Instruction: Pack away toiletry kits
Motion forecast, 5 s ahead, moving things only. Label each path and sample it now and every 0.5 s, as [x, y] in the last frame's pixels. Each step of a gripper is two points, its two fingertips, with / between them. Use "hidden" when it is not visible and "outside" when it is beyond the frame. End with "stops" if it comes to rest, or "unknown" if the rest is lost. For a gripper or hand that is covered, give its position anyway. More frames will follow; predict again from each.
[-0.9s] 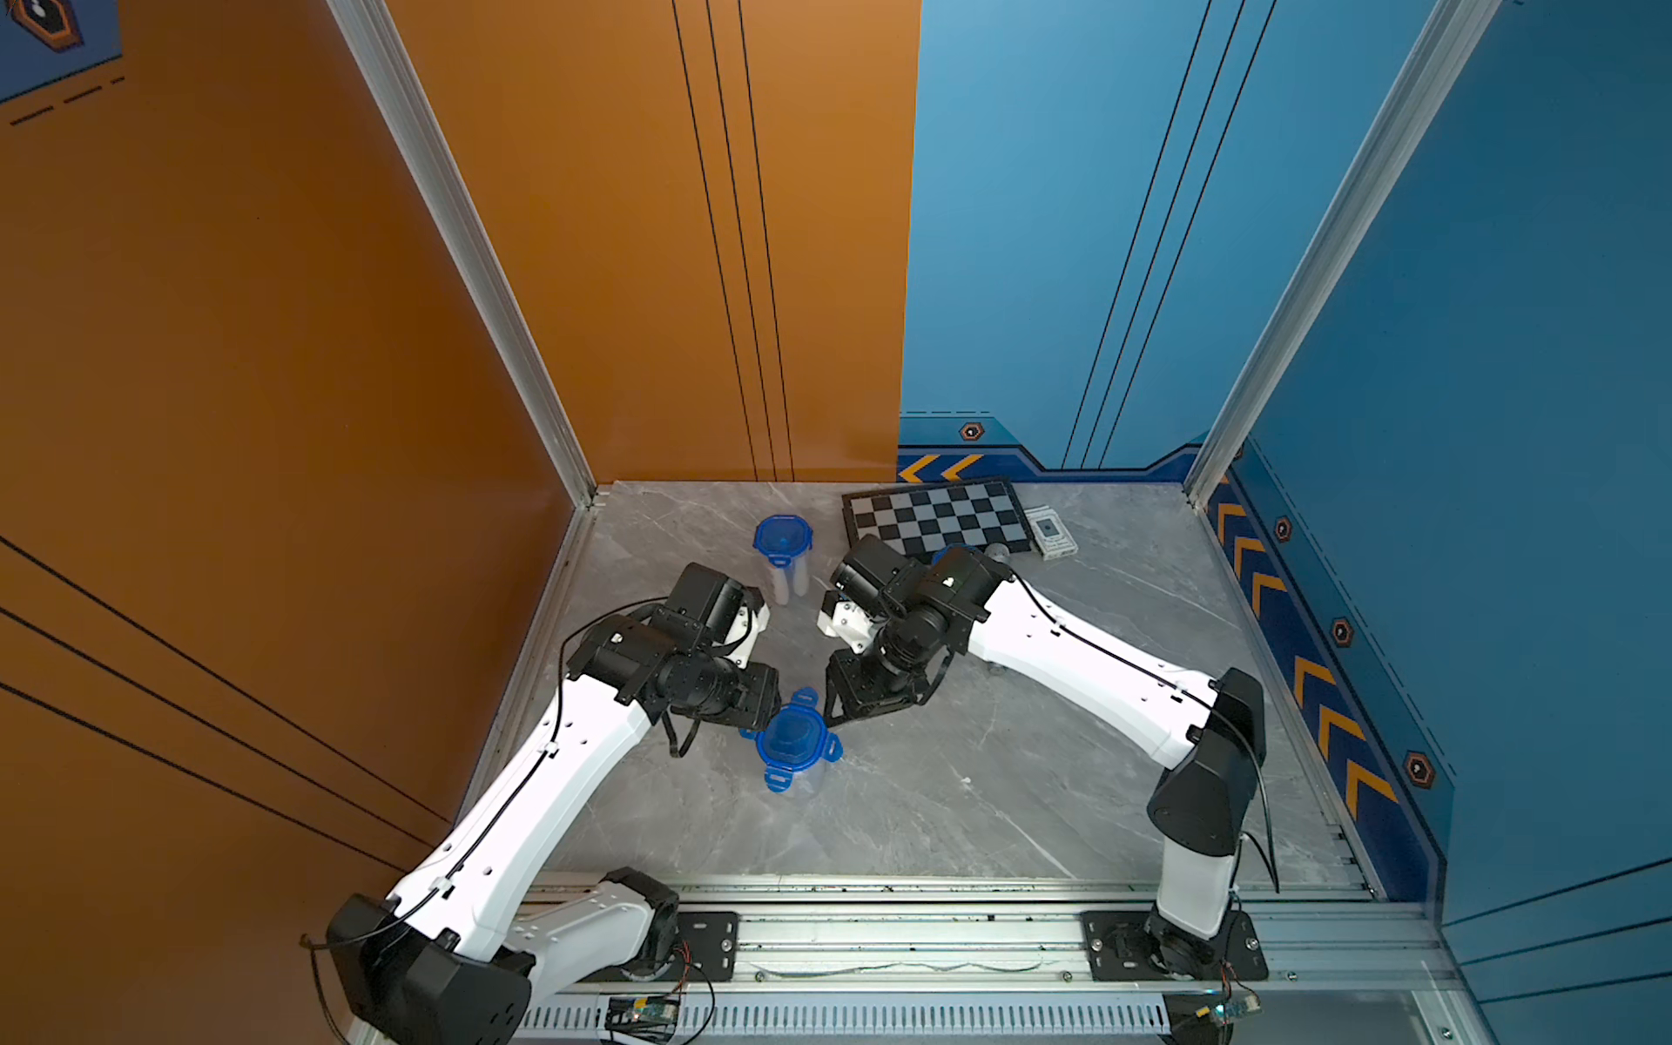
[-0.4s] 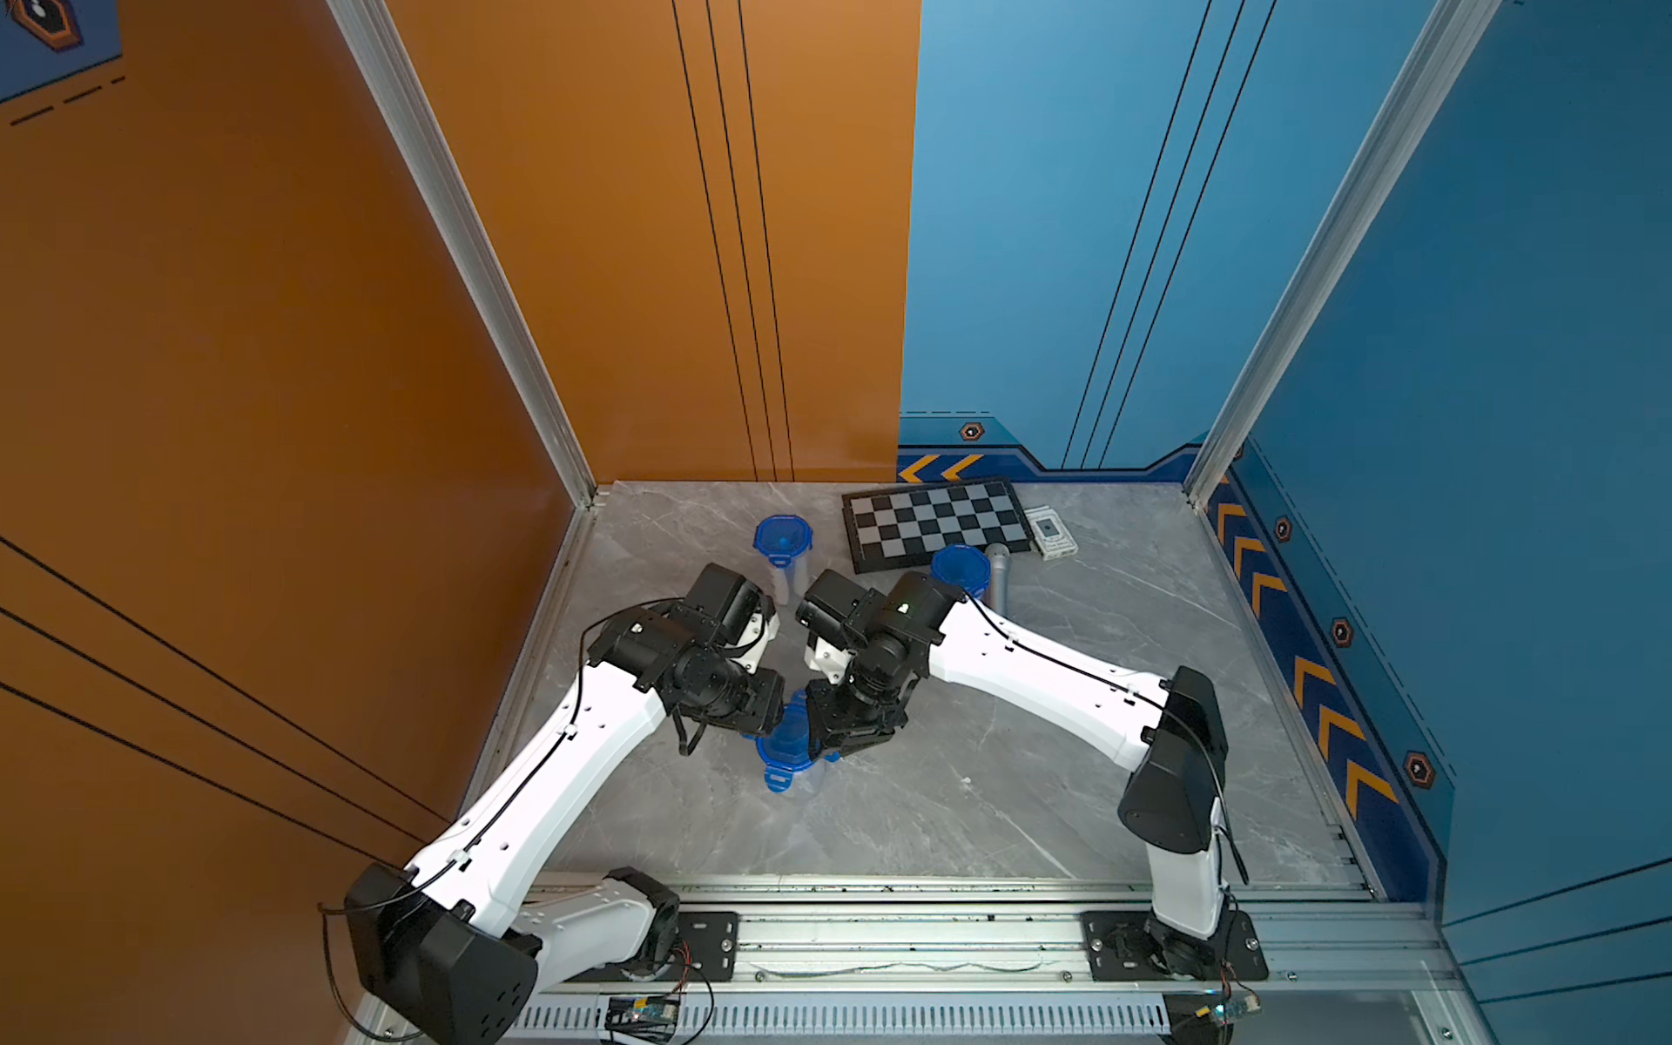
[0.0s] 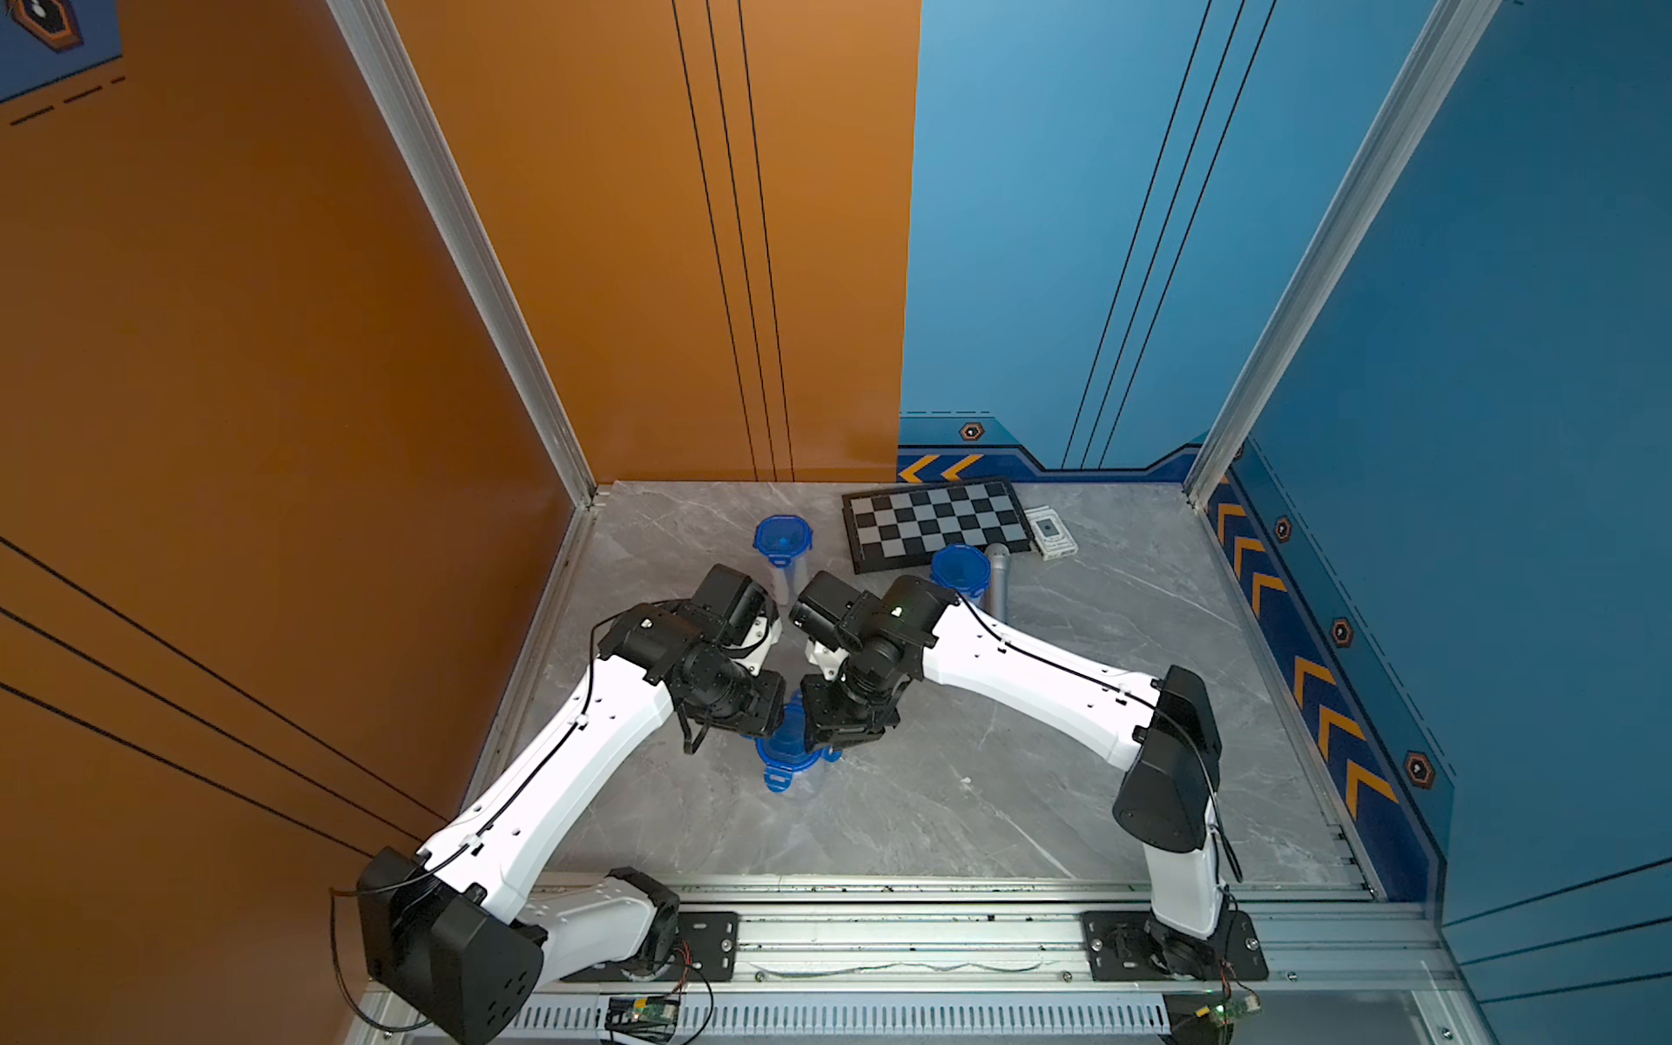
robot's left gripper: [748, 715]/[781, 721] [749, 726]/[781, 732] [754, 731]/[785, 732] [757, 736]/[785, 732] [762, 744]/[789, 737] [769, 751]/[794, 739] [779, 761]/[802, 745] [784, 771]/[809, 751] [740, 735]/[774, 722] [759, 695]/[792, 688] [762, 693]/[796, 689]
robot's right gripper: [806, 749]/[833, 747] [802, 758]/[826, 757] [803, 752]/[825, 753] [802, 747]/[827, 749] [801, 742]/[828, 746] [799, 736]/[826, 741] [795, 703]/[820, 709] [790, 692]/[820, 694] [806, 682]/[837, 680] [834, 746]/[866, 740] [836, 749]/[867, 743]

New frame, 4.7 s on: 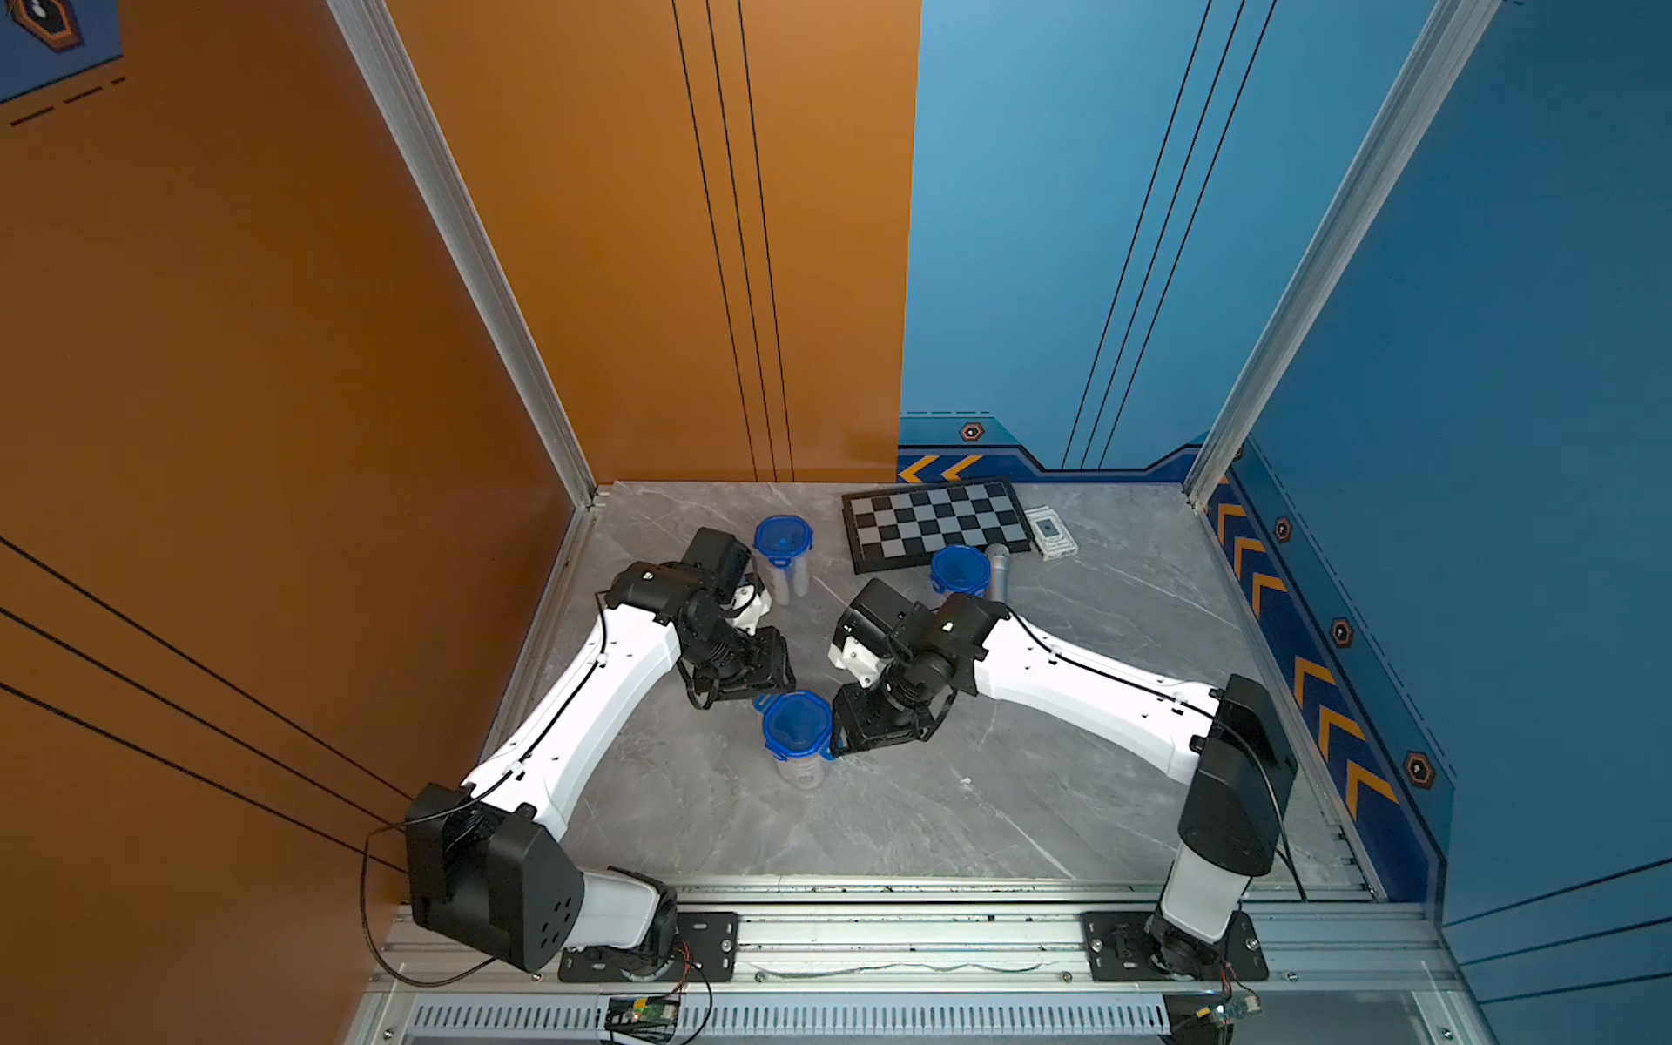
robot's left gripper: [760, 692]/[795, 687] [762, 698]/[796, 693] [763, 710]/[798, 704] [768, 714]/[802, 707] [774, 720]/[807, 710] [770, 724]/[812, 709] [742, 712]/[803, 692] [618, 701]/[686, 671] [608, 678]/[674, 658] [631, 644]/[694, 632] [638, 630]/[701, 621]
robot's right gripper: [833, 751]/[865, 745] [838, 742]/[868, 737] [834, 735]/[864, 732] [834, 733]/[862, 732] [833, 729]/[861, 729] [838, 728]/[867, 727] [876, 672]/[941, 663] [1135, 630]/[1210, 660] [1092, 650]/[1156, 662] [1085, 625]/[1149, 633] [1085, 625]/[1149, 633]

